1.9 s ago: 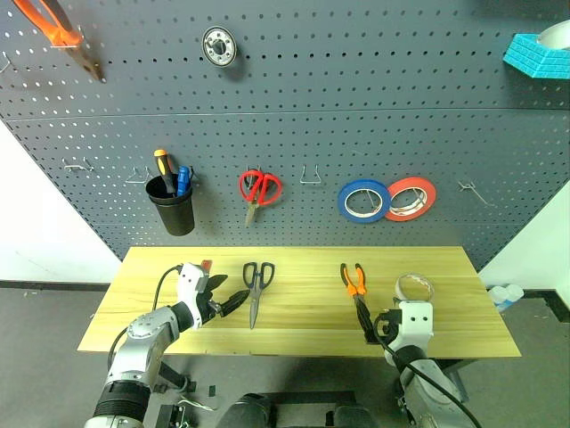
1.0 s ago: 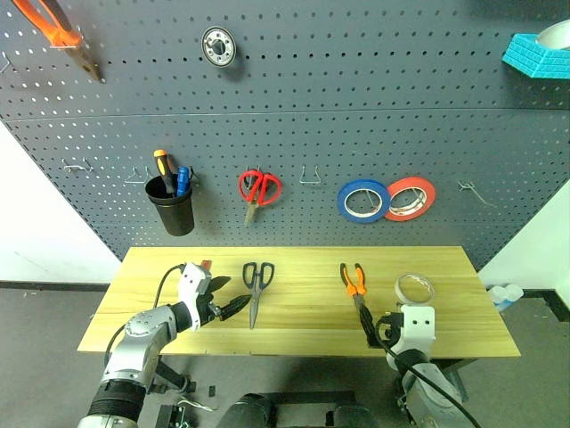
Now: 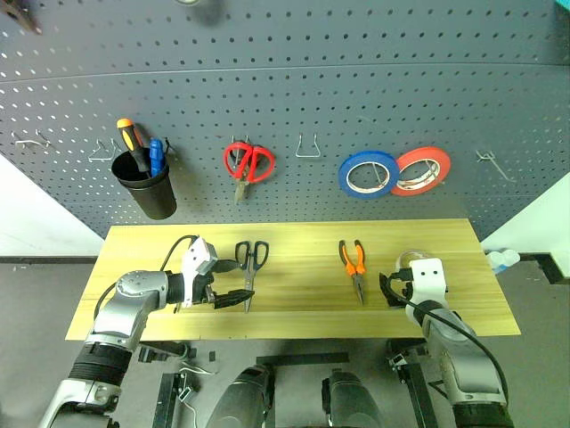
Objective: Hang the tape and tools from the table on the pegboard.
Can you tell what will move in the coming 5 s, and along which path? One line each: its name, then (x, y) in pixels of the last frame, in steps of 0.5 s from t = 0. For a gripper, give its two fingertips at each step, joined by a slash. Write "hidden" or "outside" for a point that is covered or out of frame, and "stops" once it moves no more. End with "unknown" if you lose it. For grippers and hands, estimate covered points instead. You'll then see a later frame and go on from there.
white tape roll: (416, 266) (417, 258) (417, 255) (417, 255) (417, 255) (418, 255) (423, 258) (437, 265) (470, 253) (529, 219) (539, 200)
orange and black pliers: (354, 269) (355, 263) (355, 260) (355, 259) (355, 259) (356, 259) (356, 259) (355, 257) (353, 256) (349, 254) (348, 254)
left gripper: (240, 264)/(256, 292) (239, 273)/(253, 302) (236, 276)/(251, 305) (236, 275)/(251, 304) (233, 279)/(248, 309) (230, 279)/(246, 309) (232, 273)/(248, 302) (239, 261)/(255, 289) (242, 258)/(258, 285) (243, 256)/(259, 284) (252, 243)/(267, 274)
right gripper: (379, 273)/(418, 268) (391, 261)/(425, 256) (391, 259)/(424, 249) (386, 264)/(420, 252) (388, 262)/(419, 252) (399, 258)/(416, 252) (405, 258)/(413, 255) (418, 268)/(426, 264) (445, 255)/(454, 253) (496, 217)/(508, 218) (504, 197)/(517, 199)

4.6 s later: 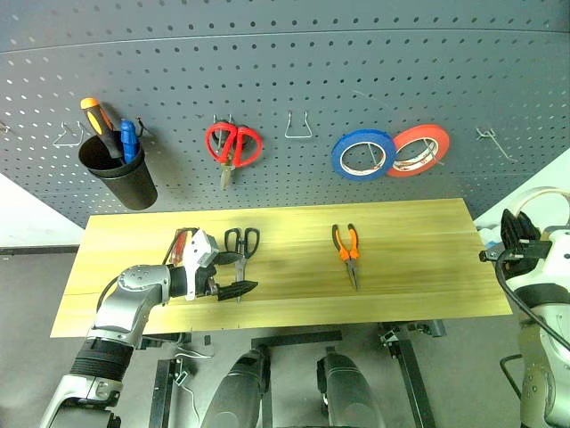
white tape roll: (541, 212) (538, 197) (536, 182) (525, 164) (513, 147) (516, 158) (501, 157) (493, 158) (489, 157) stops
left gripper: (243, 256)/(259, 284) (254, 240)/(269, 272) (265, 224)/(279, 260) (263, 218)/(279, 255) (261, 212)/(278, 249) (258, 213)/(275, 248) (252, 215)/(268, 251) (240, 210)/(258, 247) (238, 209)/(256, 245) (237, 208)/(255, 243) (232, 233)/(249, 267)
right gripper: (506, 210)/(519, 211) (503, 194)/(517, 196) (501, 179)/(514, 180) (489, 163)/(503, 163) (476, 148)/(491, 147) (482, 158)/(495, 158) (471, 159)/(483, 159) (465, 158)/(476, 159) (449, 159)/(476, 158) (436, 162)/(481, 159) (430, 194)/(473, 186)

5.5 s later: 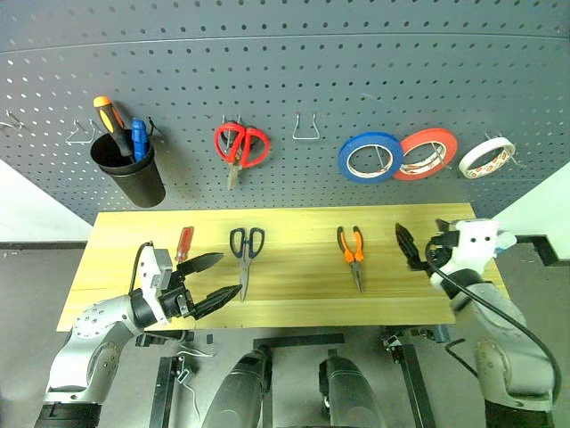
white tape roll: (487, 158) (495, 151) (503, 144) (508, 140) (515, 136) (520, 134) (524, 131) stops
orange and black pliers: (353, 257) (353, 252) (353, 248) (354, 246) (354, 243) (355, 242) (355, 240) (354, 238) (352, 238) (350, 238) (346, 232)
left gripper: (224, 255)/(242, 285) (216, 266)/(238, 291) (214, 275)/(237, 299) (214, 281)/(238, 305) (214, 289)/(239, 314) (214, 292)/(238, 317) (216, 296)/(240, 322) (216, 299)/(240, 324) (217, 293)/(242, 318) (219, 288)/(243, 312) (220, 279)/(243, 303)
right gripper: (397, 223)/(437, 219) (362, 226)/(401, 225) (343, 240)/(378, 235) (335, 241)/(369, 236) (336, 240)/(369, 236) (340, 240)/(370, 237) (340, 241)/(369, 237) (345, 241)/(362, 236) (342, 241)/(360, 236) (340, 241)/(359, 235) (334, 237)/(356, 228)

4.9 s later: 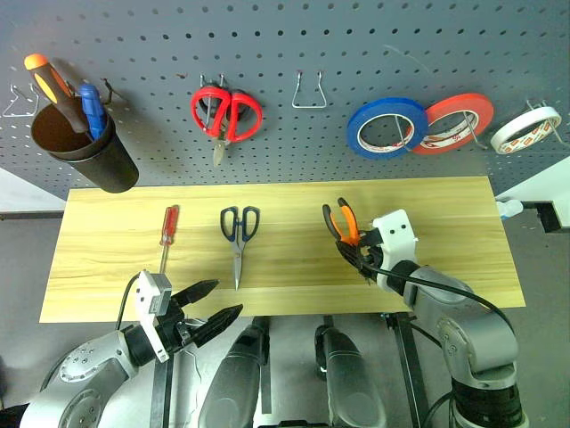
white tape roll: (526, 130) (520, 127) (513, 127) (500, 132) (490, 131) (484, 130) stops
orange and black pliers: (348, 236) (338, 211) (336, 177) (342, 123) (338, 67) (325, 35) (314, 4) (305, 9) (293, 25) (282, 41) (270, 46)
left gripper: (219, 281)/(243, 305) (221, 267)/(245, 292) (223, 244)/(248, 274) (215, 236)/(241, 265) (211, 233)/(237, 262) (216, 236)/(241, 266) (211, 238)/(236, 267) (182, 238)/(208, 267) (175, 226)/(202, 256) (167, 215)/(196, 246) (167, 214)/(197, 245)
right gripper: (338, 241)/(358, 234) (324, 218)/(348, 206) (321, 186)/(347, 174) (323, 137)/(356, 123) (314, 70)/(354, 61) (300, 32)/(343, 26) (288, 0)/(340, 0) (279, 3)/(329, 3) (270, 19)/(314, 17) (261, 34)/(300, 31) (250, 39)/(289, 36)

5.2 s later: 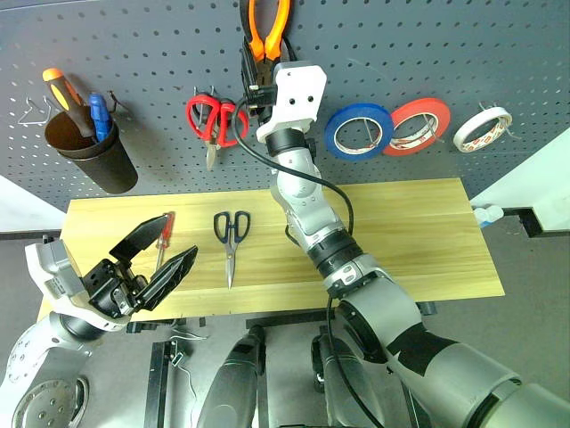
orange and black pliers: (265, 46) (271, 39) (281, 39) (280, 46) (275, 49) (276, 31) (281, 4) (280, 11) (279, 29) stops
left gripper: (168, 215)/(198, 246) (175, 214)/(202, 245) (178, 215)/(204, 245) (182, 217)/(208, 248) (185, 222)/(210, 251) (187, 224)/(211, 254) stops
right gripper: (246, 39)/(284, 37) (250, 31)/(290, 28) (261, 31)/(301, 28) (260, 41)/(299, 37) (254, 44)/(293, 39) (253, 27)/(296, 24) (256, 0)/(303, 0) (256, 3)/(302, 3) (256, 20)/(299, 18) (257, 23)/(300, 21) (257, 24)/(300, 22)

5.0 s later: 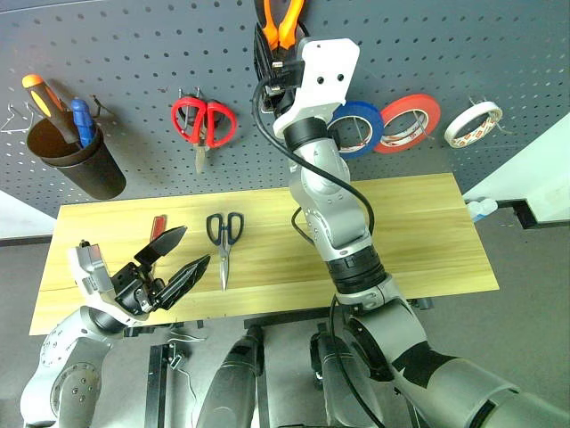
white tape roll: (473, 124) (473, 124) (473, 124) (473, 124) (474, 127) (476, 129) (466, 149) (467, 156) stops
orange and black pliers: (280, 33) (277, 39) (276, 53) (279, 85) (282, 87) (285, 88) (293, 110) (298, 118) stops
left gripper: (187, 226)/(210, 255) (187, 228)/(210, 257) (188, 228)/(211, 258) (188, 227)/(211, 256) (187, 224)/(211, 253) (186, 220)/(211, 249) (199, 229)/(226, 248) (219, 244)/(249, 254) (221, 243)/(252, 246) (220, 243)/(247, 244) (225, 243)/(245, 243)
right gripper: (257, 24)/(300, 22) (255, 30)/(296, 28) (252, 37)/(296, 34) (249, 48)/(308, 40) (283, 90)/(340, 77) (317, 132)/(371, 113) (314, 237)/(348, 208) (339, 257)/(370, 228) (341, 256)/(374, 230) (343, 259)/(375, 233) (345, 263)/(377, 238)

